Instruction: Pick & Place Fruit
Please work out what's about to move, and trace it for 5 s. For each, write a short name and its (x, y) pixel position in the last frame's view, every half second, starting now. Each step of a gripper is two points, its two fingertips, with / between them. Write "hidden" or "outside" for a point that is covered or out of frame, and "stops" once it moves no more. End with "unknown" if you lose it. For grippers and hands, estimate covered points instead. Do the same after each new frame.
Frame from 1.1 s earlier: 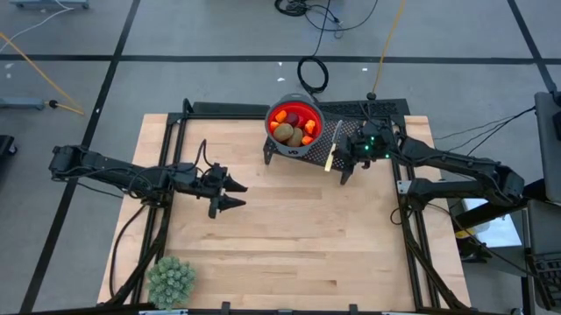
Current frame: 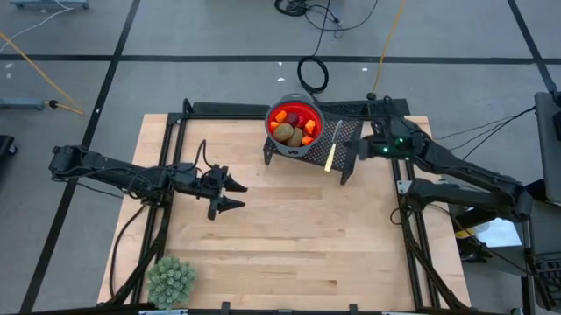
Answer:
robot's left gripper: (249, 191)/(246, 205) (249, 190)/(246, 203) (249, 189)/(246, 204) (238, 181)/(236, 197) (226, 178)/(224, 194) stops
robot's right gripper: (343, 143)/(343, 143) (346, 150)/(346, 150) (346, 160)/(346, 160) (351, 161)/(351, 161) (359, 163)/(359, 163) (358, 167)/(358, 167) (357, 175)/(357, 175) (354, 181)/(354, 181) stops

